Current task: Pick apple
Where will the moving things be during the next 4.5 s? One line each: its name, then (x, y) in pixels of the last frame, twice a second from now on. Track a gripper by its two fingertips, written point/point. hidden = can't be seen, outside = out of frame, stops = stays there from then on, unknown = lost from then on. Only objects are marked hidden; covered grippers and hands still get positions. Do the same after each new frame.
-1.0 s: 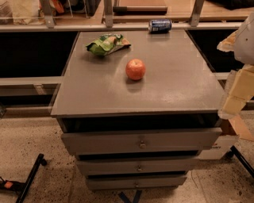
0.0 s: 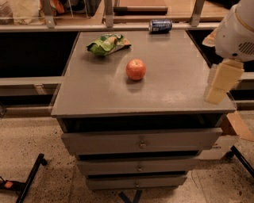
robot gripper: (210, 102)/(204, 43) (190, 96)/(189, 39) (170, 90)/(173, 36) (156, 88)/(160, 39) (142, 87)/(148, 42) (138, 87)/(146, 45) (137, 87)/(145, 47) (135, 83)/(141, 53) (134, 78)/(137, 59) (134, 75)/(137, 56)

